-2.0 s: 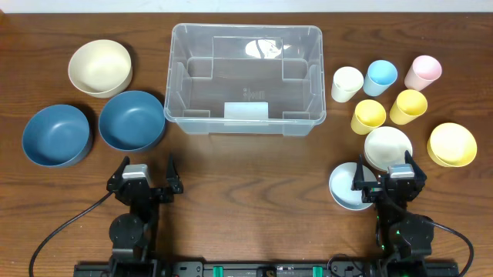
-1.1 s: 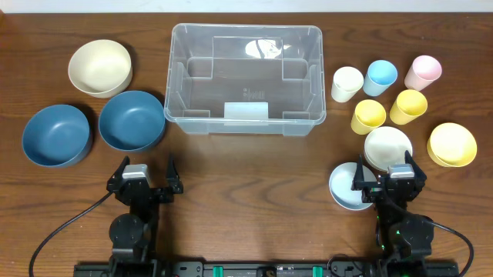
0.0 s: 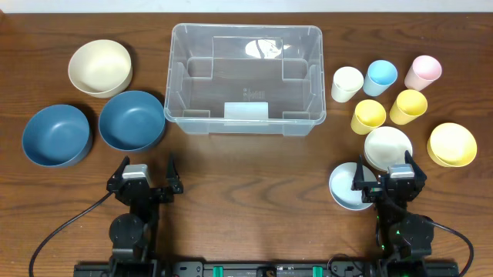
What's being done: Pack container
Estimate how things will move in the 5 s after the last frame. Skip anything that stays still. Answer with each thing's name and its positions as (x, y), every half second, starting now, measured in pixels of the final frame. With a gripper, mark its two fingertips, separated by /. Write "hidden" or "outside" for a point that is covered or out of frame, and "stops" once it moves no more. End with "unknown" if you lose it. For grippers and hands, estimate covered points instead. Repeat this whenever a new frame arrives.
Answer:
small light blue bowl: (352, 186) (352, 186) (352, 186) (352, 186) (352, 186) (352, 186) (352, 186) (352, 186) (352, 186) (350, 186) (337, 181)
right gripper: (360, 155)/(407, 152) (360, 155)/(407, 152) (360, 155)/(407, 152) (360, 155)/(407, 152) (361, 154)/(408, 152) (366, 150)/(412, 152) (361, 170)/(391, 161) (353, 195)/(363, 173) (354, 195)/(369, 184) (353, 200)/(366, 205) (344, 194)/(354, 199)

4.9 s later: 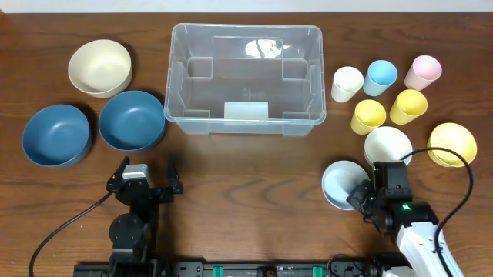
small light blue bowl: (345, 185) (303, 166) (258, 102) (270, 74) (277, 58) (277, 67) (277, 70) stops
right gripper: (350, 199)/(360, 205) (320, 174)/(328, 177) (276, 104)/(285, 105) (281, 79)/(291, 82) (283, 65)/(294, 69) (279, 72)/(292, 79) (275, 64)/(290, 72) (283, 53)/(297, 59) (324, 47)/(337, 53) (360, 72)/(374, 81) (379, 117)/(395, 131)

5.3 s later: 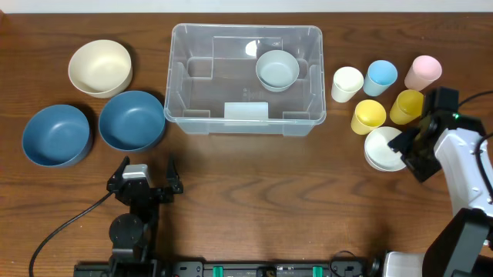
small white bowl: (388, 148) (387, 149) (374, 157) (299, 178) (289, 119) (279, 61) (279, 46) (274, 60) (280, 66) (279, 70) (277, 71)
right gripper: (391, 145)/(408, 162) (385, 159)/(398, 169) (377, 164)/(387, 172) (310, 178)/(320, 182) (299, 132)/(309, 135) (288, 85)/(299, 89) (282, 66)/(293, 71) (275, 71)/(286, 77) (278, 72)/(291, 78) (269, 70)/(286, 81) (257, 72)/(275, 84)

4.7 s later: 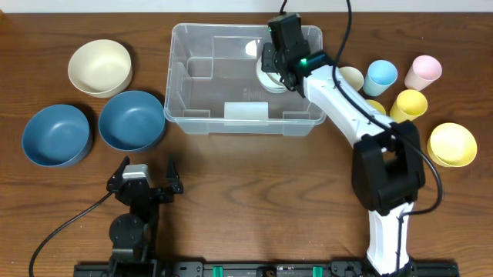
small yellow bowl: (451, 145) (451, 145) (451, 145) (451, 145) (451, 145) (451, 145) (451, 145) (451, 145) (443, 145) (399, 150) (355, 154)
yellow cup: (368, 117) (368, 117) (368, 117) (368, 117) (368, 117) (368, 117) (368, 117) (368, 117) (367, 116) (363, 114) (359, 111)
right gripper: (264, 68)/(283, 82) (252, 75)/(271, 85) (240, 75)/(261, 83) (276, 51)/(292, 57) (385, 43)/(400, 52) outside (475, 138)/(488, 156) (457, 144)/(470, 163) (436, 155)/(449, 166) (396, 156)/(408, 165) (356, 158)/(368, 165)

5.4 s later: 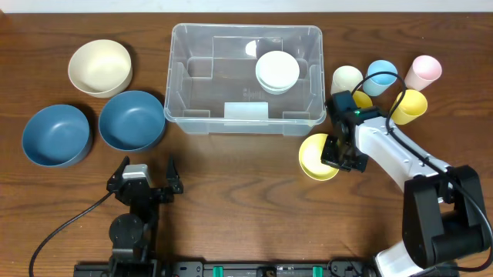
small yellow bowl: (320, 157) (302, 159) (286, 119) (275, 31) (277, 51) (277, 65) (279, 68) stops
right gripper: (324, 159)/(335, 164) (311, 162)/(322, 166) (300, 126)/(310, 129) (291, 46)/(300, 50) (287, 60)/(298, 64) (283, 70)/(295, 74) (282, 77)/(298, 80) (283, 75)/(303, 76) (328, 89)/(347, 91) (363, 103)/(380, 105) (356, 119)/(371, 116)

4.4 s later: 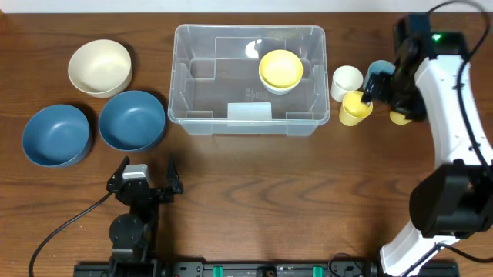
yellow cup: (356, 109) (356, 107) (356, 106) (356, 106) (356, 106) (353, 128) (340, 150) (303, 129) (292, 86) (287, 94) (283, 102)
right gripper: (364, 100)/(381, 103) (358, 116)/(373, 114) (356, 118)/(371, 117) (358, 106)/(371, 113) (357, 105)/(366, 112) (358, 124)/(367, 131) (348, 144)/(357, 149) (314, 127)/(322, 131) (304, 84)/(312, 87) (293, 89)/(302, 92) (289, 95)/(298, 98)

